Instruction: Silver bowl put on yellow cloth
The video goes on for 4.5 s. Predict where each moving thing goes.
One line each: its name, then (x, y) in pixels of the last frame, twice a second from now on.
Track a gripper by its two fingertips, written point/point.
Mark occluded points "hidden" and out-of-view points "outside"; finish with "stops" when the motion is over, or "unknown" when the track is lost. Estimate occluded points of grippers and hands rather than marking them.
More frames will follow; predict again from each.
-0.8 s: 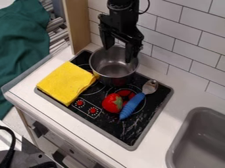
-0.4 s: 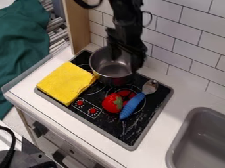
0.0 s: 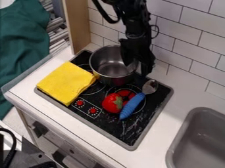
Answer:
silver bowl: (114, 66) (115, 62) (112, 53) (103, 39) (88, 45) (71, 55) (61, 63) (62, 66) (62, 68) (63, 70)
black robot gripper: (127, 66)/(144, 77) (130, 70)/(139, 76) (129, 66)/(133, 68) (121, 51)/(125, 53) (107, 56)/(111, 58) (91, 66)/(95, 68) (84, 69)/(90, 72) (90, 61)/(103, 66) (96, 52)/(115, 60) (101, 45)/(125, 55)

